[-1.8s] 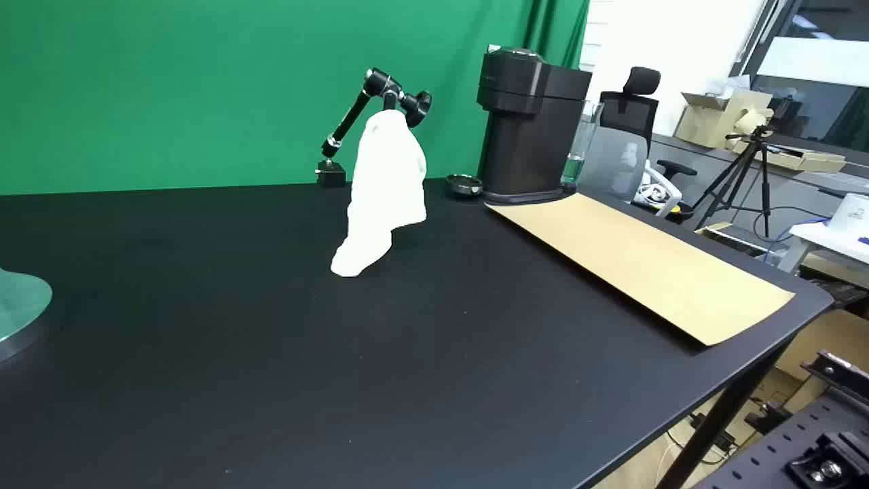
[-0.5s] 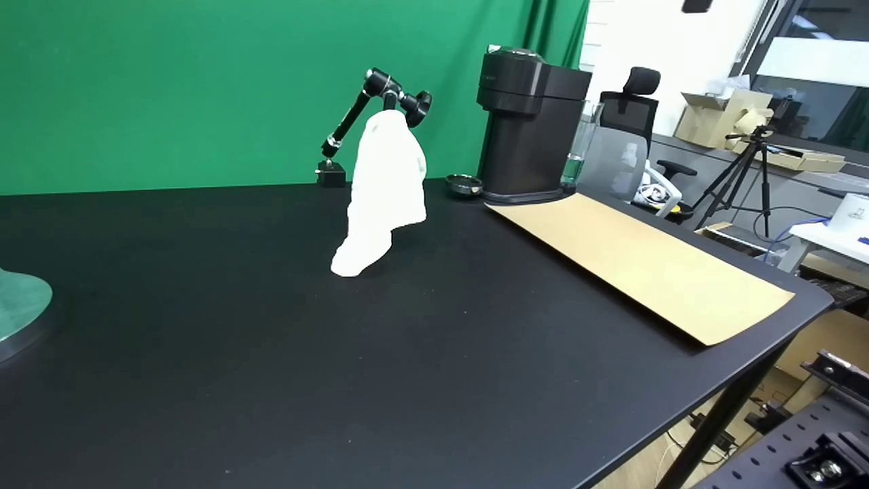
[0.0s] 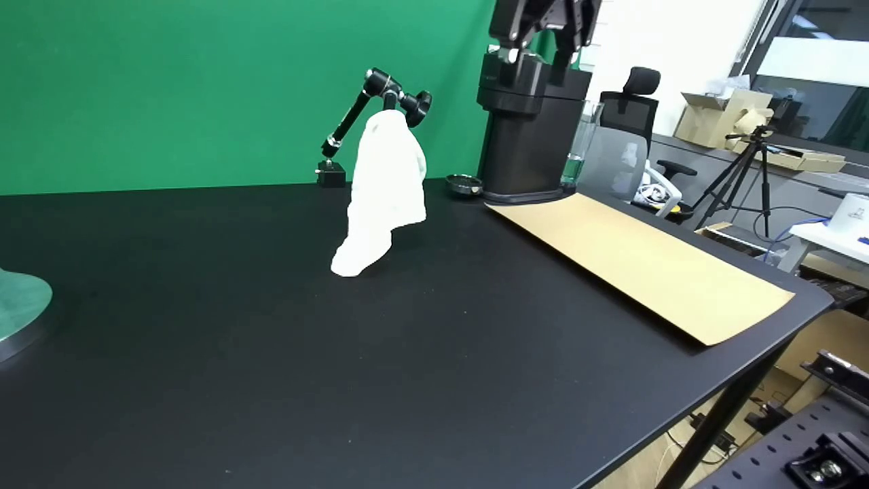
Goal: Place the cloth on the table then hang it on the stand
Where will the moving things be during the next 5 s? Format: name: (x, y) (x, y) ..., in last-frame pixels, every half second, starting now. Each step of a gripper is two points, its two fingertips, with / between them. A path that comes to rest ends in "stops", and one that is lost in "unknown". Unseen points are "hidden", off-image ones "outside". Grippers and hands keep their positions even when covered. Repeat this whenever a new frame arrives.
white cloth: (382, 192) (382, 192) (382, 192) (381, 192) (380, 191) (377, 188) (384, 175) (410, 146) (450, 155) (467, 238) (470, 295)
gripper: (554, 83)/(510, 86) (452, 111)/(398, 106) (413, 104)/(354, 94) (414, 112)/(356, 102) (426, 136)/(391, 132) (409, 140)/(402, 139) (403, 119)/(402, 119) (432, 59)/(431, 59) (483, 39)/(482, 39) (537, 127)/(515, 126) (575, 138)/(530, 147)

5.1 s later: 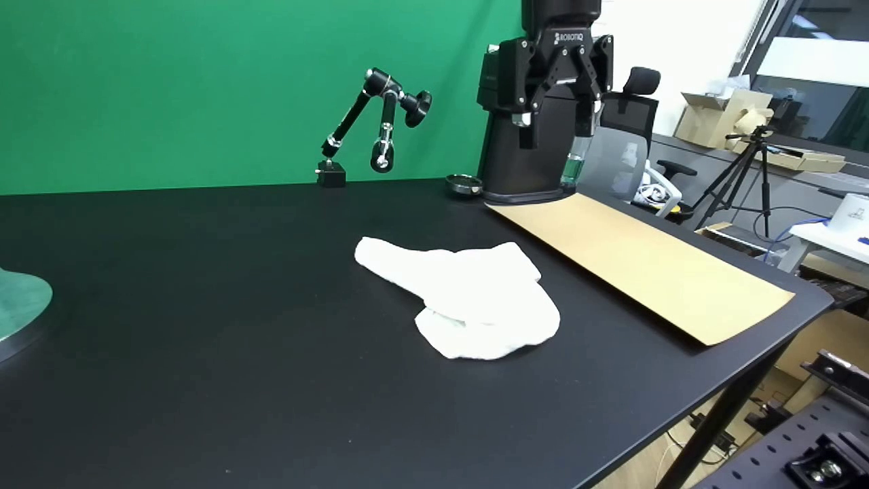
white cloth: (470, 295) (470, 295) (470, 295) (470, 295) (470, 295) (470, 295) (468, 287) (452, 227) (445, 108) (440, 47) (430, 55)
gripper: (581, 135)/(532, 148) (583, 133)/(533, 147) (535, 140)/(488, 158) (523, 201)/(474, 224) (535, 252)/(487, 278) (530, 281)/(497, 298) (502, 271)/(494, 274) (472, 171)/(472, 171) (452, 33)/(451, 33) outside outside

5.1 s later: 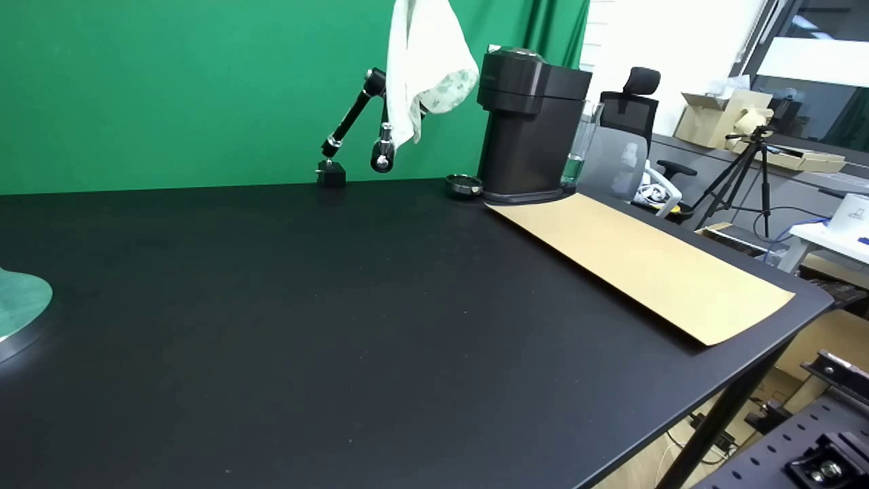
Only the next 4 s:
white cloth: (428, 58) (413, 32) (412, 30) (421, 57) (418, 74) (412, 100) (403, 144) (394, 188) (388, 215)
gripper: outside outside outside outside outside (429, 14)/(428, 14) (412, 13)/(411, 13) (416, 16)/(392, 23) outside/(397, 11)

